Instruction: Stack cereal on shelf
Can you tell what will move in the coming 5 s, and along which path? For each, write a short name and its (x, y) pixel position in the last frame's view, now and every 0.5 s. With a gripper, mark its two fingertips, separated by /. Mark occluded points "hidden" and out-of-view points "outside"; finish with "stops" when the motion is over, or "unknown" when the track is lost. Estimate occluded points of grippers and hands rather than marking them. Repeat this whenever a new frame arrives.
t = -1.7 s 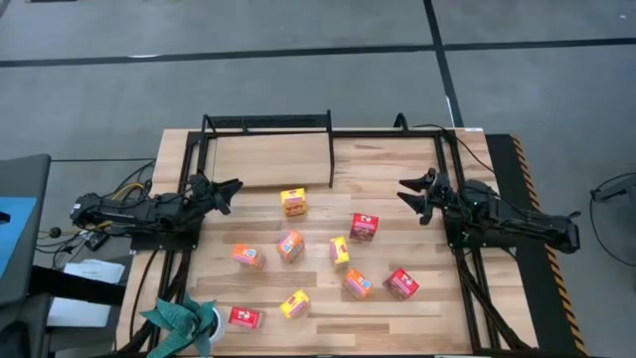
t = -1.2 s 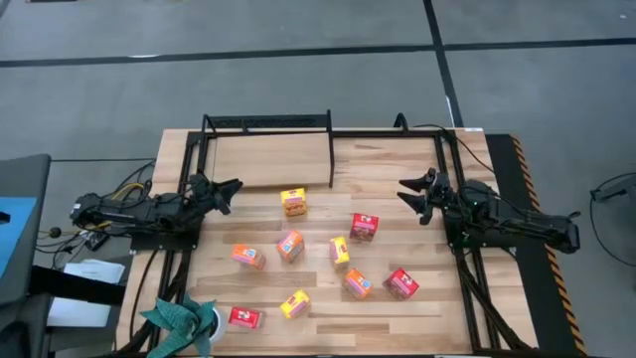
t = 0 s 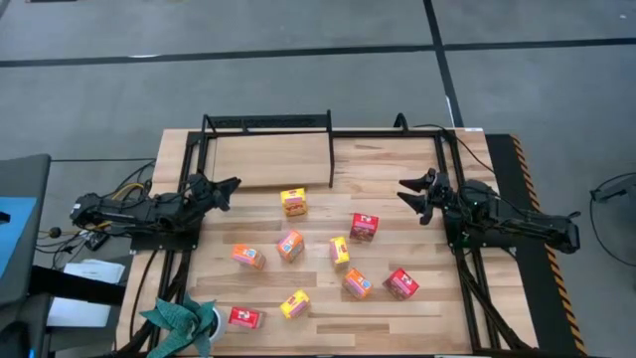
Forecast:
robot's left gripper: (237, 177)/(241, 179) (240, 179)/(242, 182) (232, 163)/(229, 171) (256, 185)/(245, 203) (267, 201)/(260, 217) (238, 229)/(232, 247) (242, 242)/(232, 263) (240, 227)/(234, 251) (247, 241)/(243, 264) stops
robot's right gripper: (398, 193)/(400, 182) (398, 192)/(399, 182) (398, 192)/(399, 182) (398, 191)/(399, 182) (451, 157)/(444, 146) (422, 150)/(425, 135) (405, 161)/(411, 141) (404, 164)/(411, 142) (401, 166)/(408, 145) (394, 168)/(402, 147) (393, 168)/(401, 147)

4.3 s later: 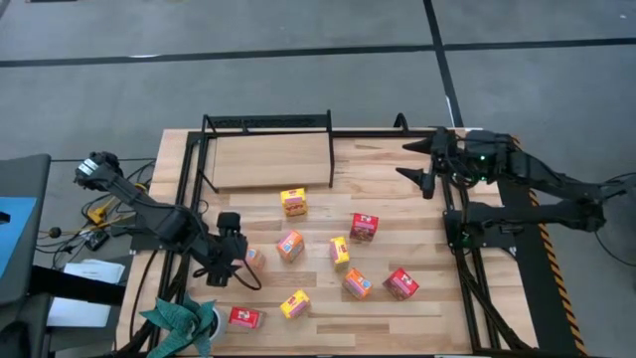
orange cereal box: (248, 258) (248, 258) (248, 258) (249, 258) (246, 248) (242, 218) (247, 174) (249, 143) (248, 136) stops
robot's left gripper: (248, 242)/(243, 264) (247, 245)/(243, 266) (246, 246)/(241, 267) (246, 246)/(242, 262) (246, 247)/(245, 261) (239, 204)/(241, 218) (239, 158)/(242, 172) (243, 129)/(245, 142) (244, 128)/(246, 139) (243, 119)/(246, 129) (243, 123)/(247, 133)

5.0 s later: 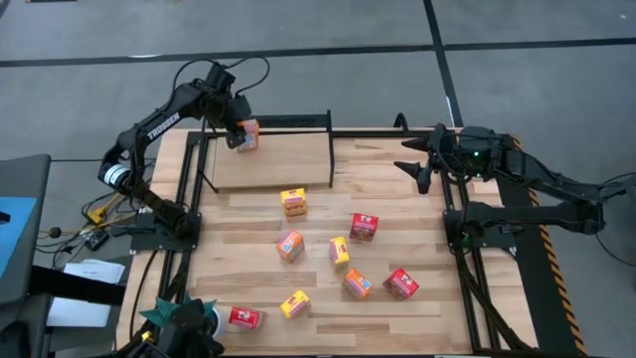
robot's left gripper: (243, 123)/(247, 133) (243, 122)/(248, 136) (234, 120)/(242, 136) (228, 113)/(237, 130) (193, 116)/(208, 133) (164, 120)/(179, 133) (161, 121)/(177, 135) (199, 131)/(214, 145) (239, 159)/(241, 160) (243, 155)/(243, 155) (242, 149)/(242, 149)
robot's right gripper: (394, 161)/(403, 143) (394, 161)/(403, 143) (389, 156)/(397, 137) (336, 154)/(341, 133) (271, 148)/(273, 134) (244, 152)/(244, 150) (242, 156)/(242, 156) (253, 139)/(253, 137) (344, 48)/(345, 45) (374, 45)/(374, 44) (371, 54)/(371, 53)

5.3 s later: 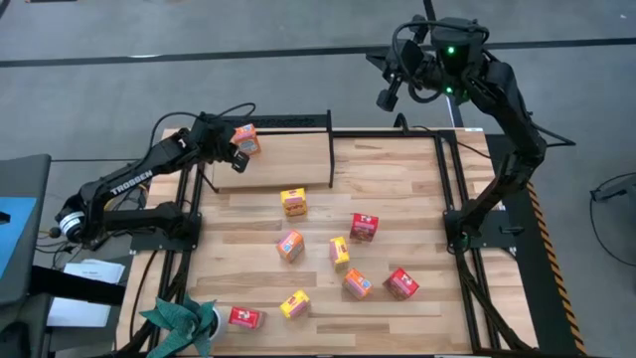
robot's right gripper: (371, 55)/(372, 53) (372, 60)/(372, 59) (373, 70)/(374, 67) stops

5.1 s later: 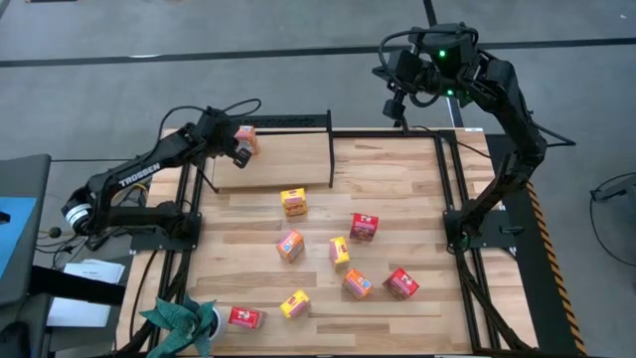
robot's left gripper: (238, 140)/(238, 140) (233, 141)/(233, 141) (260, 168)/(260, 177) (291, 190)/(290, 204) (290, 184)/(291, 197) (291, 182)/(292, 195) (289, 185)/(291, 198) (290, 185)/(291, 202) (288, 187)/(290, 205) stops
robot's right gripper: (376, 71)/(377, 69) (375, 102)/(377, 92) (389, 143)/(390, 125) (409, 140)/(411, 121) stops

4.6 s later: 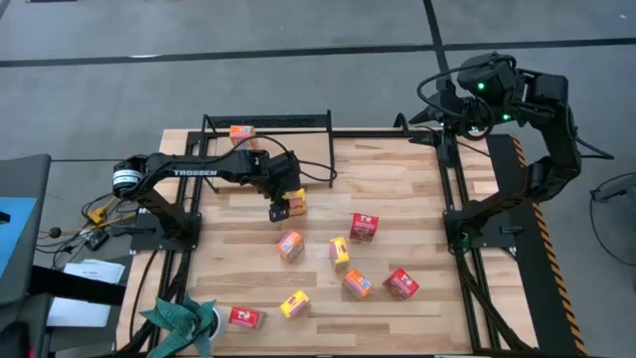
yellow cereal box: (294, 202) (294, 202) (296, 202) (294, 162) (281, 134) (279, 137) stops
robot's left gripper: (288, 192)/(290, 205) (290, 191)/(291, 203) (292, 192)/(293, 200) (287, 151)/(288, 160) (275, 126)/(276, 134) (274, 129)/(275, 136) (274, 126)/(274, 133) (273, 125)/(273, 132) (272, 127)/(273, 134) (273, 125)/(273, 132) (271, 130)/(272, 138)

